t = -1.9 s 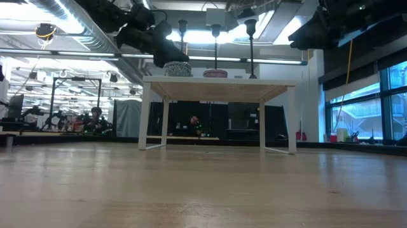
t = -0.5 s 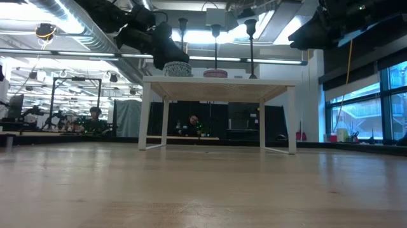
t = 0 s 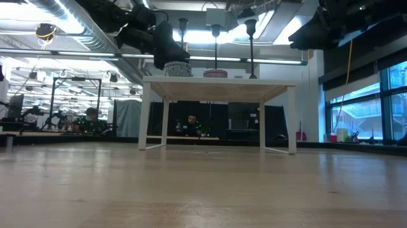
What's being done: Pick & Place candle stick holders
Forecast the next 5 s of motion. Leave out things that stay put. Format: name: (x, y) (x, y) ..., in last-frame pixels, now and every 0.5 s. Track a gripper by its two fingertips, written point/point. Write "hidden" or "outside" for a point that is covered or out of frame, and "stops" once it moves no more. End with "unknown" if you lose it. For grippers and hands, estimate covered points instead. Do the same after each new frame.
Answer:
robot's left gripper: (188, 60)/(188, 55) (187, 58)/(189, 51) (183, 58)/(185, 49) (180, 63)/(183, 54) (177, 61)/(179, 54) (168, 53)/(170, 46) (165, 53)/(167, 46) (173, 46)/(173, 37) (180, 38)/(179, 27) (186, 24)/(183, 9) (188, 6)/outside
robot's right gripper: (288, 40)/(290, 46) (288, 40)/(290, 47) (288, 40)/(290, 47) (288, 40)/(290, 46) (288, 40)/(290, 47) (288, 40)/(290, 47) (288, 40)/(290, 46) (288, 39)/(290, 46) (288, 39)/(290, 46) (287, 36)/(289, 44) (288, 28)/(287, 38)

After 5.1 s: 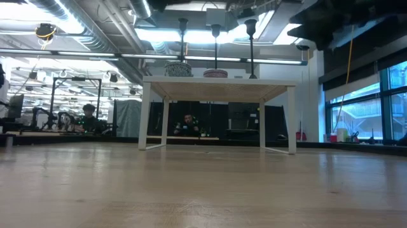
robot's left gripper: (188, 1)/outside outside outside outside outside outside outside stops
robot's right gripper: (289, 24)/(287, 34) outside/(291, 15) outside outside outside outside (301, 0)/(301, 0) (306, 4)/(306, 4) (310, 8)/(310, 8) (322, 6)/(322, 6) (325, 8)/(325, 8)

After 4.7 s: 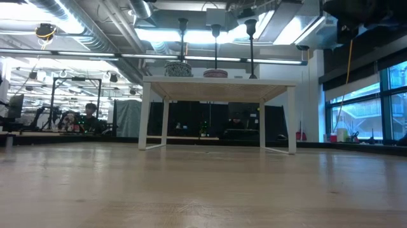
robot's right gripper: (324, 6)/(324, 6) (325, 9)/(325, 9) (317, 23)/(317, 23) (313, 34)/(313, 34) (311, 40)/(311, 40) (317, 40)/(317, 40) (314, 48)/(314, 48) (314, 47)/(314, 47) (311, 65)/(311, 65) stops

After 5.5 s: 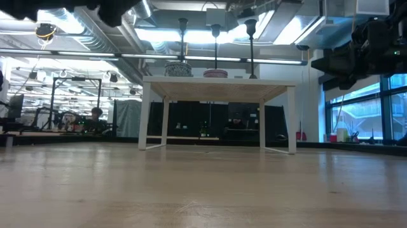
robot's left gripper: outside (122, 14)/outside (112, 19)/(94, 1) (111, 28)/(94, 11) (113, 51)/(98, 38) (108, 79)/(92, 70) (110, 85)/(98, 78) (110, 85)/(98, 78) (110, 85)/(98, 78) (111, 84)/(99, 77) (113, 79)/(103, 68)

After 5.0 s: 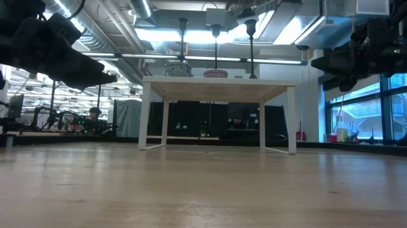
robot's left gripper: (113, 79)/(103, 68) (112, 81)/(102, 72) (113, 82)/(104, 75) (108, 84)/(107, 83) (107, 80)/(107, 80) (108, 80)/(107, 80) (107, 80)/(107, 80) (107, 81)/(107, 81) (111, 56)/(111, 56) (102, 33)/(102, 33) (99, 47)/(98, 47)

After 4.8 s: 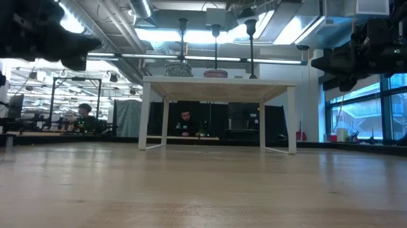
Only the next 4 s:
robot's left gripper: (99, 40)/(98, 40) (100, 49)/(100, 49) stops

